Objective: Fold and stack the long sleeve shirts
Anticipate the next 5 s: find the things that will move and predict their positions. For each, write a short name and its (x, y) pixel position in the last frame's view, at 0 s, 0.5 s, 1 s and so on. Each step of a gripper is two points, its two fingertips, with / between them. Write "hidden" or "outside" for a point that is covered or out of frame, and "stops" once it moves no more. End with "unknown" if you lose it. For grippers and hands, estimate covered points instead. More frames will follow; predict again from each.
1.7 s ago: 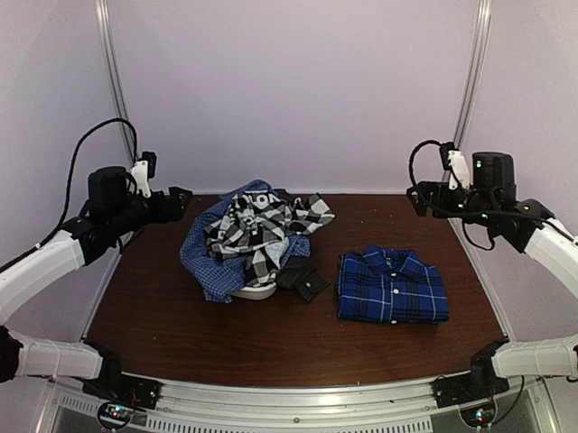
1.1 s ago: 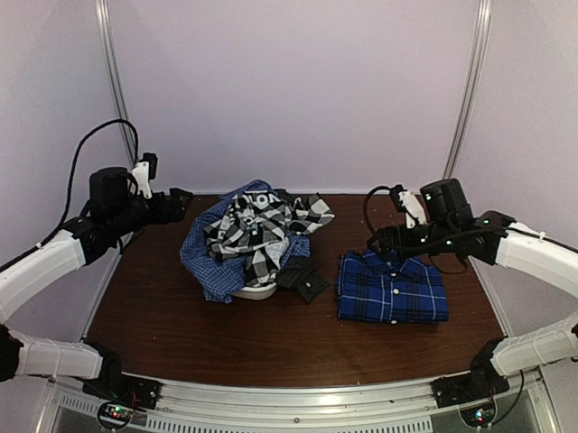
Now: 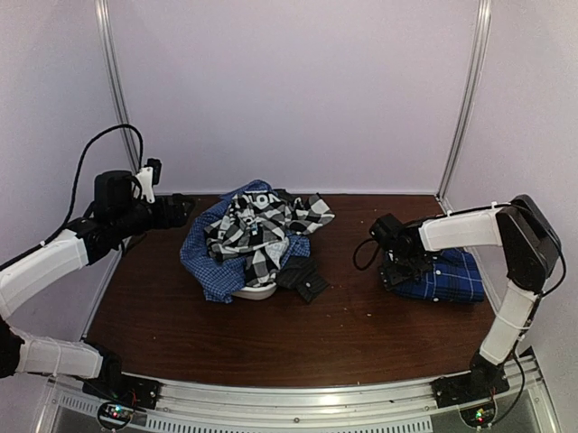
black and white checked shirt: (262, 229) (262, 229) (253, 225) (218, 213) (177, 205) (169, 206) (169, 199) (187, 185) (268, 216) (312, 280) (310, 283)
folded blue plaid shirt: (433, 272) (446, 267) (454, 264) stops
white laundry basket: (251, 262) (251, 262) (244, 258) (209, 246) (164, 238) (157, 238) stops
blue small-check shirt: (235, 244) (235, 244) (228, 240) (198, 231) (161, 222) (155, 220) stops
dark grey shirt: (298, 267) (298, 267) (291, 263) (260, 246) (214, 231) (202, 232) stops
left gripper: (195, 201)/(192, 207) (203, 222)/(200, 231) (200, 234)/(197, 243) (170, 228)/(168, 234) (134, 214)/(132, 220) (146, 192)/(144, 202) (168, 162)/(164, 172) (198, 124)/(196, 129) (299, 148)/(298, 152) (347, 217)/(344, 221) (309, 227)/(305, 231)
right gripper: (383, 279)/(388, 289) (377, 259)/(383, 270) (374, 251)/(380, 263) (373, 257)/(380, 270) (368, 261)/(375, 274) (360, 266)/(367, 280) (357, 266)/(364, 280) (367, 254)/(372, 269) (392, 227)/(396, 244) (391, 230)/(396, 248) (346, 255)/(350, 271)

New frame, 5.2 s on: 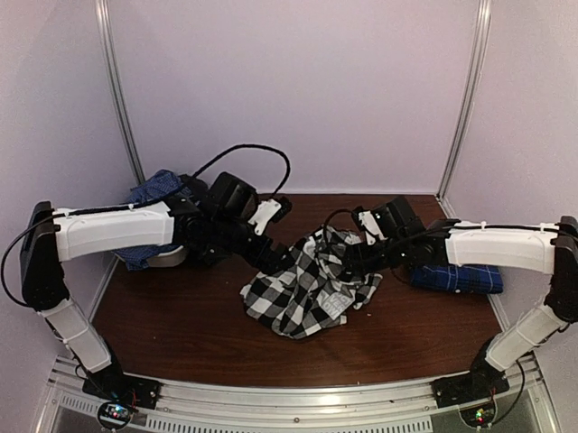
black and white checked shirt: (310, 283) (352, 266) (365, 265) (372, 266) (364, 266) (315, 256) (311, 267) (307, 264) stops
left gripper: (296, 261)/(290, 268) (295, 306)/(287, 314) (310, 308)/(303, 315) (328, 303)/(323, 310) (305, 264)/(301, 269) (284, 175)/(281, 181) (274, 186)/(271, 191) (250, 183)/(249, 188) (242, 180)/(241, 184) (238, 181)/(236, 186) (236, 186)/(234, 191)
right gripper: (342, 262)/(346, 272) (406, 206)/(408, 213) (415, 211)/(416, 218) (414, 226)/(415, 232) (415, 226)/(417, 232) (403, 234)/(408, 246) (358, 279)/(365, 288) (340, 266)/(347, 276) (329, 277)/(337, 286) (352, 269)/(357, 276) (358, 268)/(362, 274)

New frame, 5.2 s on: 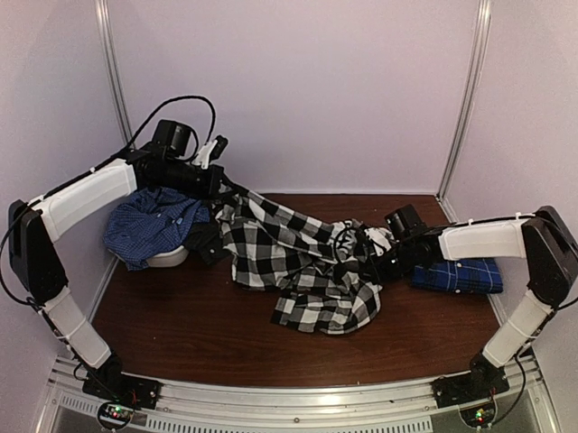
black and white checked shirt: (305, 262) (327, 262) (328, 265) (327, 265) (329, 265) (329, 264) (330, 264) (330, 263) (329, 253) (333, 199) (343, 218)
left gripper: (236, 189)/(234, 193) (239, 214)/(236, 218) (253, 220)/(249, 225) (263, 225)/(257, 234) (277, 235)/(270, 245) (289, 238)/(283, 246) (296, 237)/(290, 244) (291, 226)/(286, 232) (278, 206)/(274, 211) (253, 131)/(250, 138) (235, 139)/(233, 144)
right gripper: (359, 268)/(363, 274) (384, 226)/(387, 231) (383, 231)/(386, 237) (377, 231)/(381, 238) (376, 229)/(380, 235) (378, 225)/(381, 230) (379, 230)/(382, 236) (381, 230)/(384, 236) (386, 211)/(389, 216) (417, 132)/(419, 137) (459, 125)/(460, 129)

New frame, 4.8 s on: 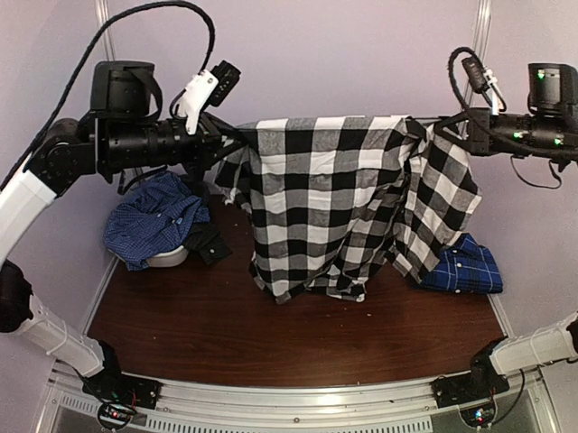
black and white checked shirt: (340, 198) (348, 241) (327, 206) (334, 178) (325, 226) (317, 252) (310, 267) (296, 262) (292, 260) (303, 264) (318, 269)
left gripper: (247, 138)/(245, 143) (221, 140)/(221, 145) (226, 97)/(224, 102) (211, 99)/(209, 105) (190, 125)/(189, 130) (231, 169)/(228, 175) (255, 196)/(251, 202) (238, 194)/(235, 200) (237, 186)/(231, 198) (247, 210)/(239, 222) (259, 247)/(251, 257)
right gripper: (433, 125)/(434, 130) (487, 124)/(488, 129) (431, 108)/(432, 113) (428, 91)/(429, 97) (454, 107)/(455, 112) (398, 162)/(400, 168) (361, 199)/(365, 204) (376, 198)/(381, 207) (360, 221)/(366, 231) (370, 242)/(376, 251) (392, 260)/(398, 267)

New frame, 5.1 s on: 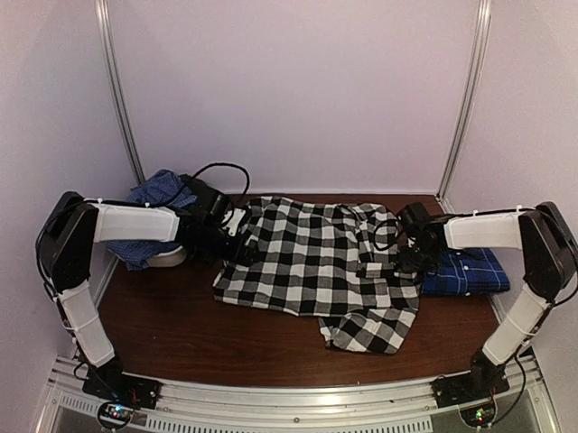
left gripper: (262, 254)/(253, 264) (255, 291)/(247, 301) (249, 292)/(241, 302) (238, 237)/(233, 245) (263, 214)/(259, 220) (260, 218)/(255, 226) (261, 210)/(257, 216) (267, 225)/(263, 230) (267, 297)/(261, 304) (258, 310)/(252, 318) (264, 297)/(258, 305)
right gripper: (396, 263)/(403, 271) (390, 244)/(395, 256) (336, 264)/(342, 273) (345, 273)/(351, 283) (348, 276)/(355, 285) (359, 277)/(365, 286) (353, 271)/(359, 280) (325, 223)/(330, 232) (326, 225)/(331, 234) (330, 215)/(334, 224) (349, 213)/(354, 223)

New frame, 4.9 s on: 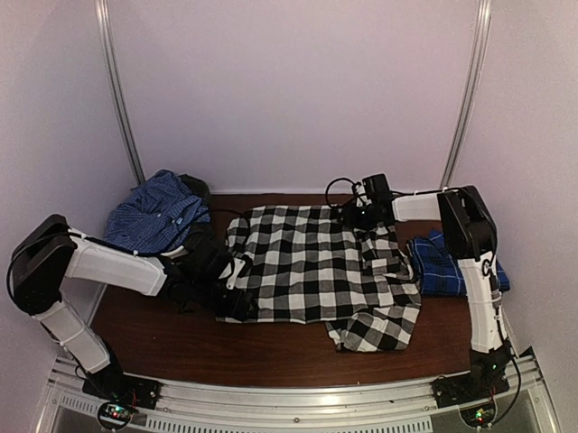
black and white checked shirt: (320, 272) (320, 272) (320, 272) (320, 272) (320, 272) (320, 269) (324, 259) (323, 260) (319, 272) stops
left gripper: (257, 309)/(251, 318) (282, 263)/(275, 271) (282, 258)/(277, 266) (281, 260)/(276, 268) (278, 263)/(273, 271) (272, 265)/(268, 272) (269, 265)/(265, 273) (271, 266)/(266, 273) (273, 267)/(268, 274) (272, 271)/(267, 278) (273, 272)/(268, 280)
right gripper: (341, 215)/(347, 225) (369, 207)/(374, 218) (385, 243)/(391, 254) (387, 254)/(393, 264) (387, 255)/(391, 262) (377, 182)/(379, 186) (372, 117)/(374, 122) (361, 122)/(363, 126) (327, 198)/(330, 202) (339, 218)/(343, 229) (362, 246)/(368, 258)

